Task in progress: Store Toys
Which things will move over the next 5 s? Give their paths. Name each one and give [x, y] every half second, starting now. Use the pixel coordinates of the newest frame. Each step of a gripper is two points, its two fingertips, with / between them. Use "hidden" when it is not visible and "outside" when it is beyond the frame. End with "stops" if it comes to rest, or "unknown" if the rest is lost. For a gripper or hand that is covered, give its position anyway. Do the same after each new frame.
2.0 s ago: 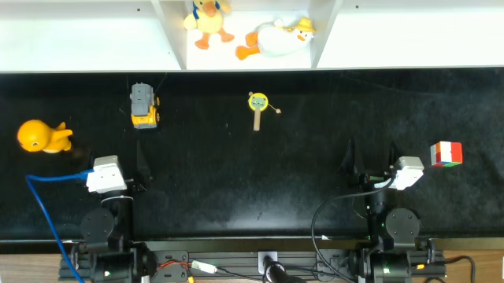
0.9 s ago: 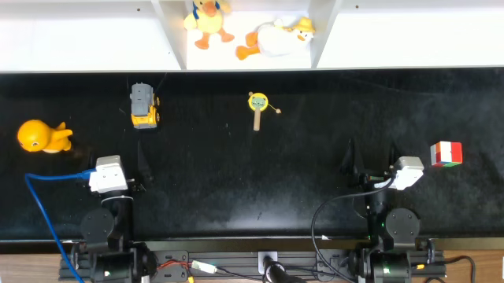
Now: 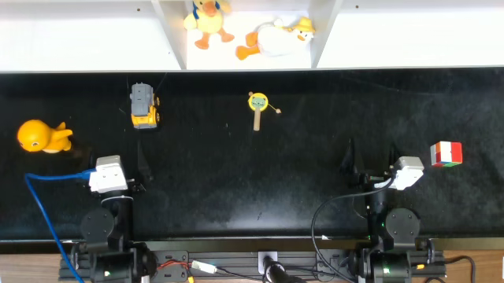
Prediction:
robot's left gripper: [93, 150]/[137, 145] [93, 150]/[137, 145] [93, 150]/[137, 145] [93, 150]/[137, 145] [100, 148]/[143, 145] [80, 142]/[125, 134] [94, 106]/[134, 94] [51, 119]/[97, 101] outside/[8, 132] outside/[31, 133] [8, 142]/[46, 133]

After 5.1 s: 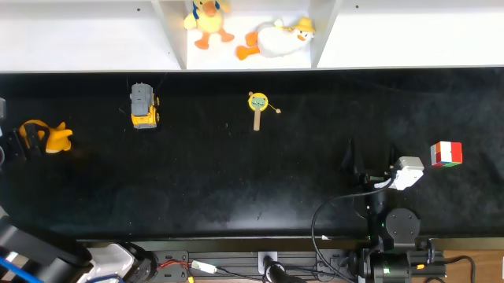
orange toy dinosaur: [44, 137] [44, 137] [44, 136] [40, 114] [45, 61] [50, 54] [49, 44] [53, 42] [52, 38] [50, 39] [47, 41]
robot's left gripper: [7, 140]/[46, 132] [17, 139]/[53, 132] [30, 134]/[42, 131] [22, 109]/[28, 107] [34, 57]/[40, 57] [40, 53]/[45, 53] [39, 46]/[44, 45] [45, 43]/[50, 43] [43, 38]/[47, 38] [41, 40]/[45, 39] [40, 44]/[44, 43]

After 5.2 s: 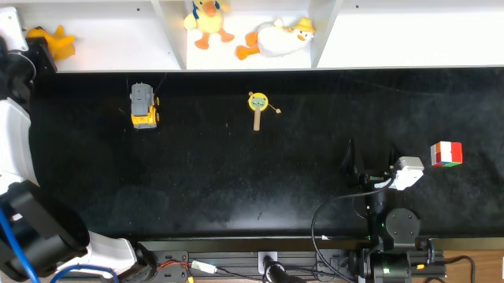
robot's left gripper: [38, 44]/[42, 43] [38, 42]/[42, 41] [30, 35]/[57, 31] [28, 40]/[67, 34] [27, 40]/[67, 34] [22, 51]/[63, 43] [22, 61]/[64, 52] [31, 78]/[79, 72] [97, 100]/[139, 102] [111, 122]/[149, 119] [124, 117]/[160, 116]

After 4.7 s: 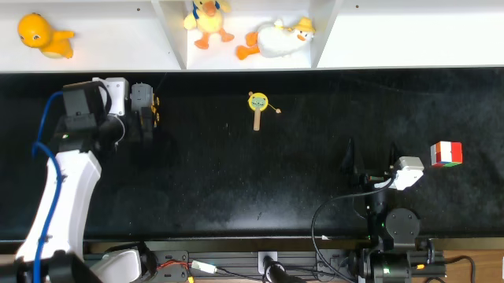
yellow and grey toy truck: [144, 106] [144, 106] [144, 106] [144, 106] [141, 104] [133, 94] [123, 76] [125, 55] [126, 46] [127, 43] [128, 41]
robot's left gripper: [114, 120]/[151, 118] [125, 118]/[160, 117] [124, 117]/[158, 115] [129, 116]/[157, 115] [132, 116]/[154, 114] [128, 111]/[150, 109] [112, 86]/[137, 84] [115, 57]/[139, 56] [119, 49]/[143, 49] stops

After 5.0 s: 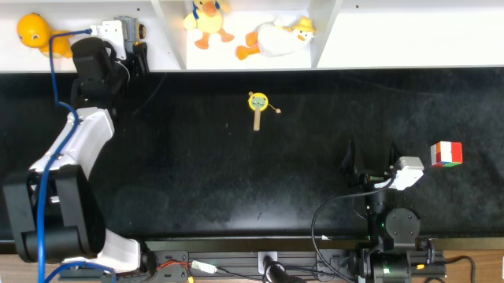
robot's left gripper: [119, 47]/[143, 47] [118, 47]/[144, 46] [112, 47]/[149, 45] [98, 48]/[140, 47] [88, 93]/[134, 91] [89, 111]/[135, 109] [95, 112]/[139, 109] [102, 138]/[147, 138] [112, 147]/[153, 146] stops

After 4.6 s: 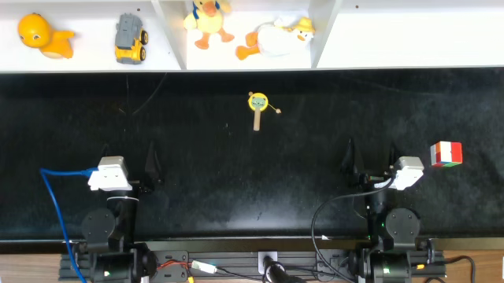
robot's right gripper: [352, 140]/[392, 142] [352, 140]/[392, 142] [352, 140]/[392, 142] [352, 140]/[392, 142] [340, 143]/[375, 142] [326, 139]/[362, 134] [271, 124]/[309, 111] [246, 142]/[285, 137] [237, 129]/[276, 127] [244, 125]/[282, 122] [248, 135]/[281, 130]

